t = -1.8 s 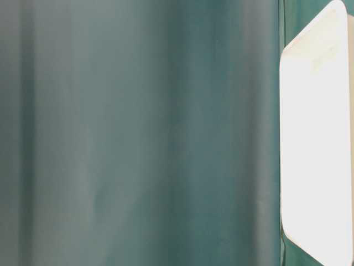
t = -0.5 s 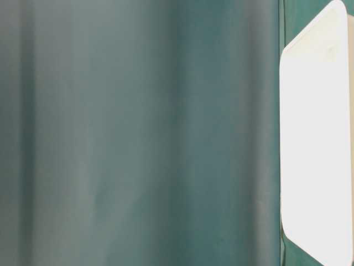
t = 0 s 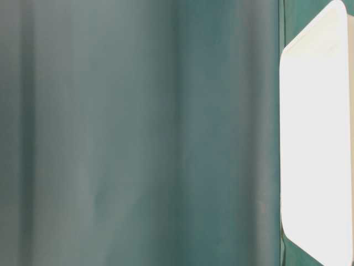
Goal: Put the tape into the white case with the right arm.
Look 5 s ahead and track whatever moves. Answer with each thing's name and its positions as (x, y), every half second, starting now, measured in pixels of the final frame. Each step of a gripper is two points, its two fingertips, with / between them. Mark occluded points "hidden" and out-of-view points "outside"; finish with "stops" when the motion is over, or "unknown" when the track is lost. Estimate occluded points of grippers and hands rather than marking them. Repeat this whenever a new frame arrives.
black robot gripper: outside outside outside (322, 16)/(278, 64) (342, 145)/(318, 180) outside outside outside outside outside outside

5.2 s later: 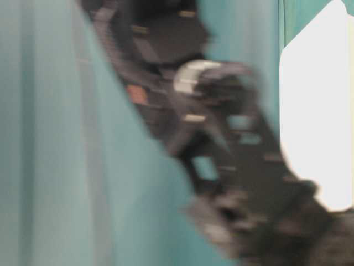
red tape roll: hidden hidden hidden hidden (269, 210) (293, 196) (314, 192) (318, 192) stops
black robot gripper: outside outside outside outside (277, 220)/(271, 216) (284, 208)/(278, 207) (292, 187)/(286, 188) (277, 106)/(264, 105) outside outside outside

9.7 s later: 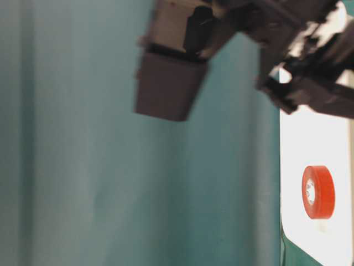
yellow tape roll: hidden hidden (328, 158) (294, 141) (297, 133) (318, 132) stops
black robot gripper: outside outside (345, 152)/(321, 155) (304, 143)/(288, 143) (292, 137)/(278, 134) (300, 131)/(278, 127) (304, 103)/(279, 102) (295, 45)/(271, 51) outside outside outside

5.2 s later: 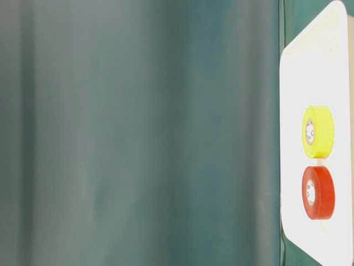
white tape roll: hidden hidden hidden hidden hidden hidden hidden hidden (353, 73) (325, 78) (296, 72)
black robot gripper: outside outside outside outside outside outside outside outside (353, 43)/(352, 55) (338, 63)/(317, 71) (309, 69)/(288, 71)

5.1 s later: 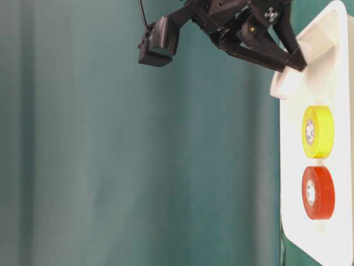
yellow tape roll: (318, 132) (318, 136) (318, 139) stops
white tape roll: (291, 70) (307, 73) (323, 76) (327, 76) stops
black robot gripper: (303, 69)/(283, 70) (311, 57)/(288, 60) (318, 45)/(292, 50) outside outside outside outside outside outside outside outside

